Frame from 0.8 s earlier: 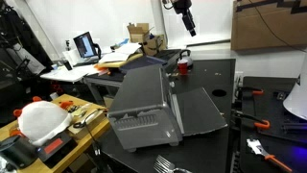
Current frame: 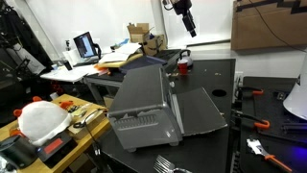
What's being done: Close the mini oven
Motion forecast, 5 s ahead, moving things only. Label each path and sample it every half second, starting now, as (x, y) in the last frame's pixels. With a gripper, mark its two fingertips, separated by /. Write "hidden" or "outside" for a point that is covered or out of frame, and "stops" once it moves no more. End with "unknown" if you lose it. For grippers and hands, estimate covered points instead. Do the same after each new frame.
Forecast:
mini oven door: (198, 111) (198, 111) (198, 111) (198, 111) (198, 111) (198, 111) (198, 111) (198, 111) (198, 110) (194, 104) (186, 100)
gripper: (193, 29)/(194, 36) (195, 40)/(195, 46) (195, 53)/(193, 58) (196, 66)/(191, 69) (199, 74)/(192, 75) (203, 78)/(195, 78) (206, 86)/(197, 85) (204, 91)/(195, 90) (202, 91)/(193, 89) (198, 83)/(188, 80) (187, 76)/(177, 73)

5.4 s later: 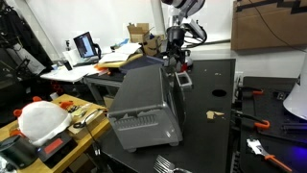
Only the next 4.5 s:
mini oven door: (178, 99) (175, 99) (171, 100) stops
gripper: (178, 72)/(167, 67) (167, 73)/(156, 69) (170, 70)/(164, 70) (169, 57)/(166, 59) (170, 49)/(167, 52) (174, 44)/(171, 47) (183, 44)/(178, 48) (190, 45)/(184, 48) (191, 27)/(184, 28) (189, 16)/(182, 16)

